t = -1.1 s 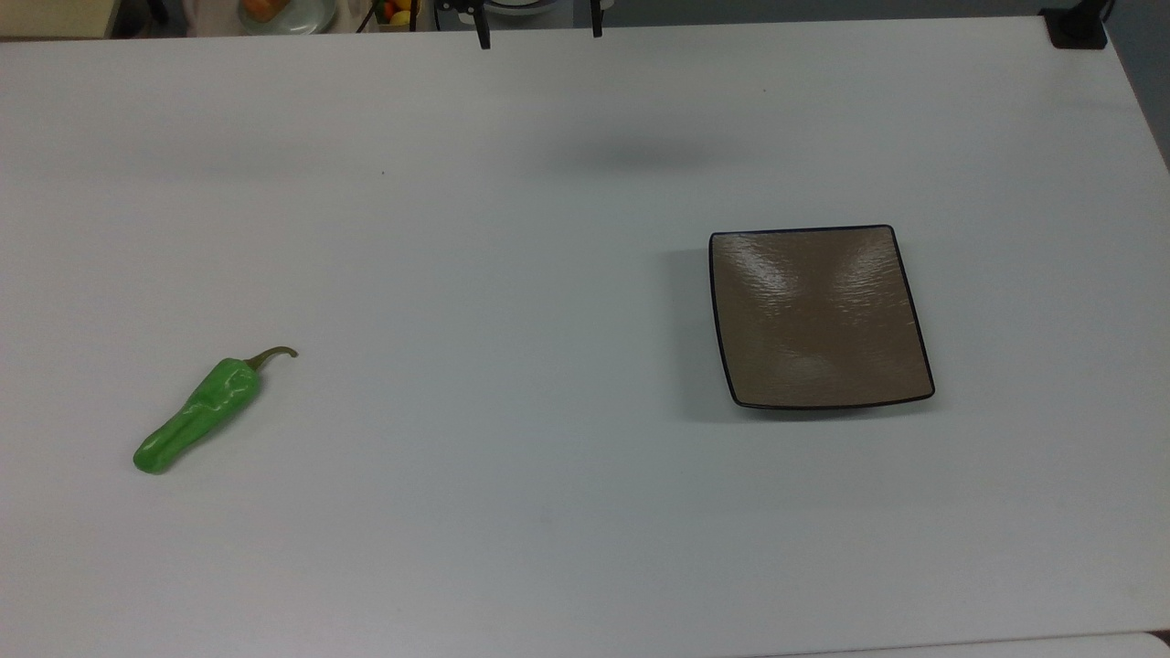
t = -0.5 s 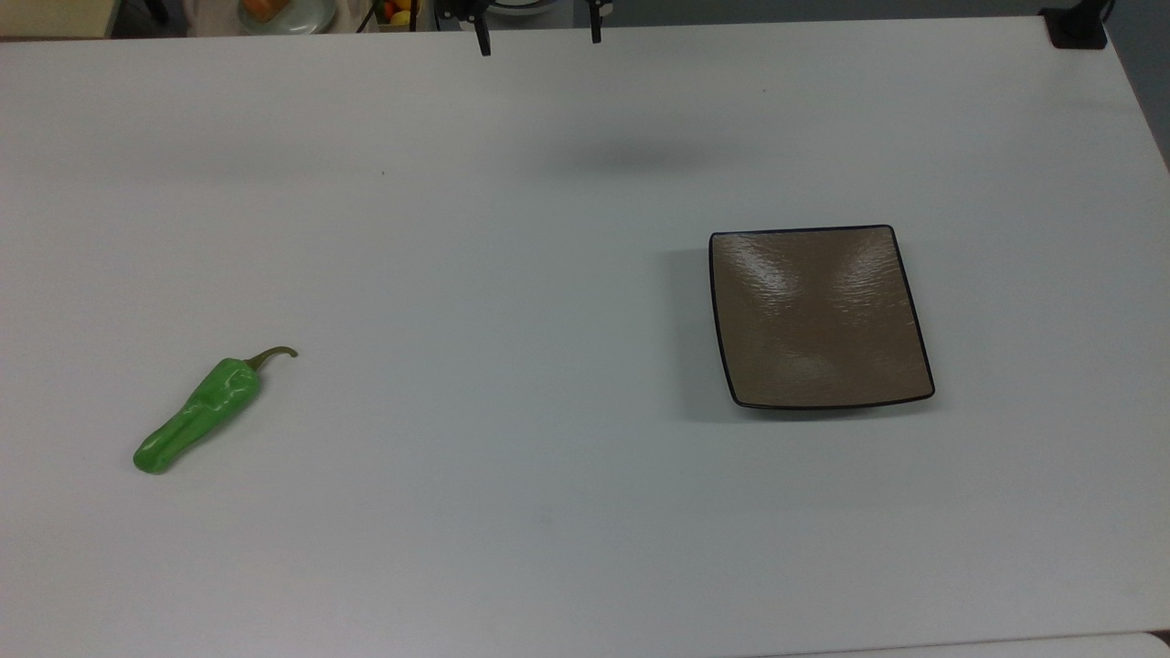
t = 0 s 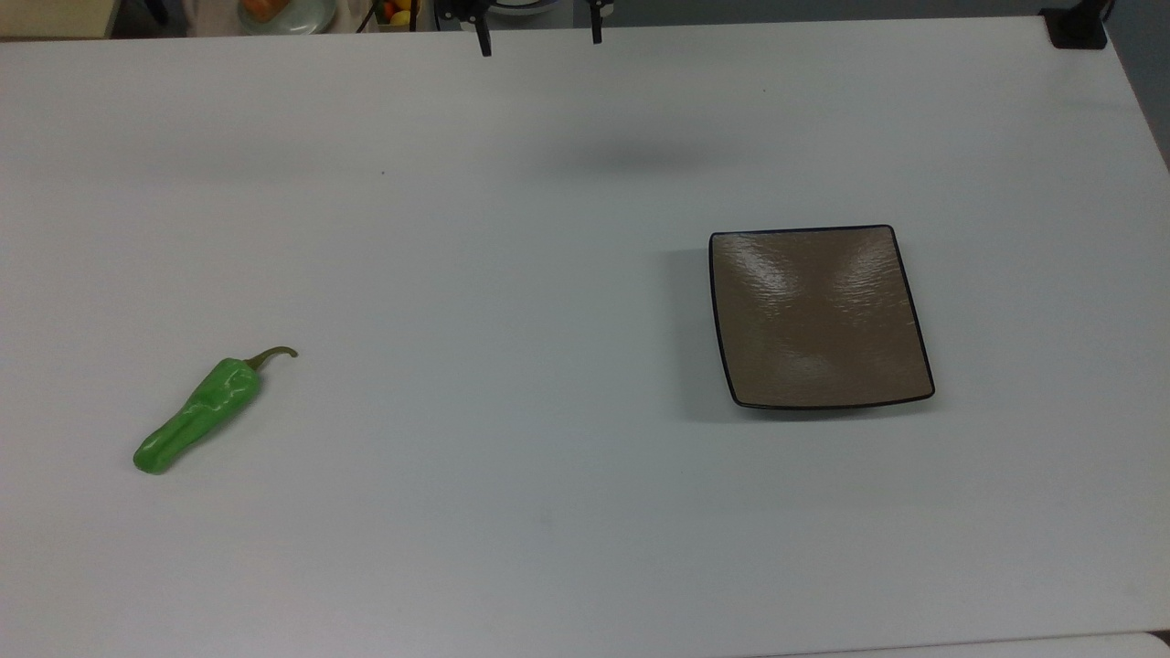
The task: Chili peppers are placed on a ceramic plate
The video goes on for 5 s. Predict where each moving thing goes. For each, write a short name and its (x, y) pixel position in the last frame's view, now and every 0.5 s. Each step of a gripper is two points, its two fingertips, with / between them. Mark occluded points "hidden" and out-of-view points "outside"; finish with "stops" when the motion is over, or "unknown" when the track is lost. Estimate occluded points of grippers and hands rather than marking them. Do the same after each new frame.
green chili pepper: (207, 409) (207, 409) (207, 409) (207, 409) (207, 409) (207, 409) (207, 409) (207, 409) (204, 408) (218, 377) (313, 302)
gripper: (489, 49)/(589, 38) (426, 63)/(525, 59) (330, 126)/(427, 137) (235, 168)/(328, 190) (169, 243)/(254, 273) (153, 308)/(232, 342) (165, 360)/(237, 396) (175, 378)/(242, 412) (196, 395)/(229, 412) (202, 372)/(236, 389) (292, 285)/(331, 298)

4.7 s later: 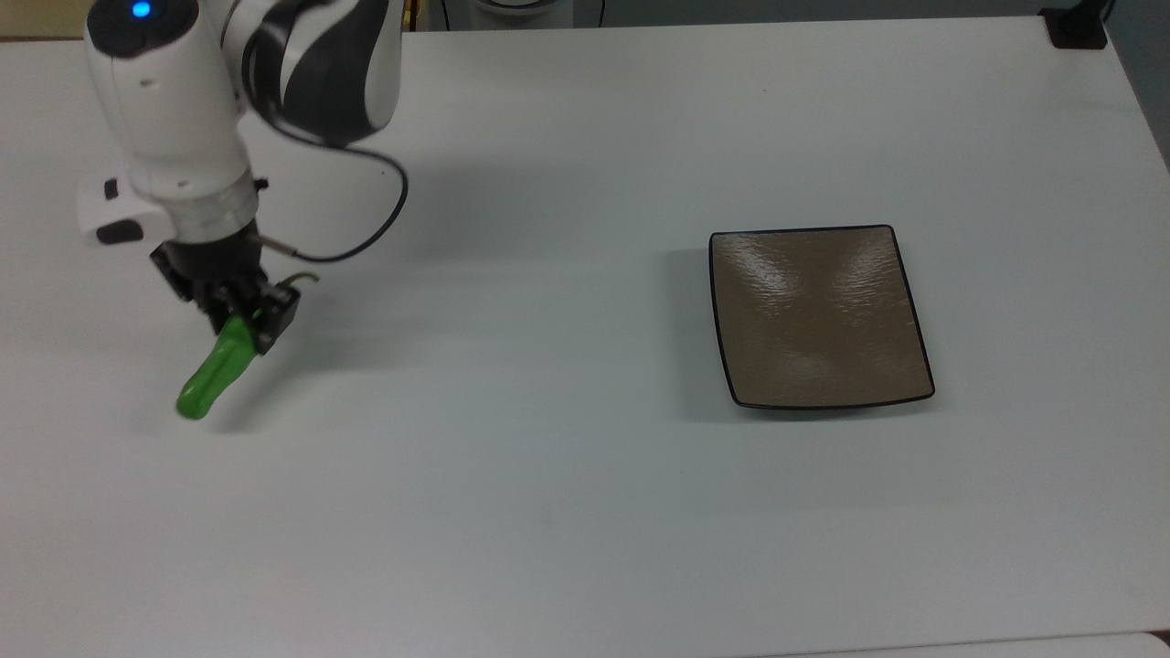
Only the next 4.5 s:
green chili pepper: (234, 347) (377, 265) (541, 219) (672, 262) (780, 300) (811, 319) (797, 325) stops
gripper: (228, 332)/(263, 348) (358, 246)/(401, 256) (528, 200)/(574, 201) (673, 224)/(717, 216) (764, 293)/(806, 284) (793, 308)/(834, 298) (785, 311)/(838, 298) (772, 303)/(858, 282) (684, 183)/(779, 167) (551, 41)/(653, 37)

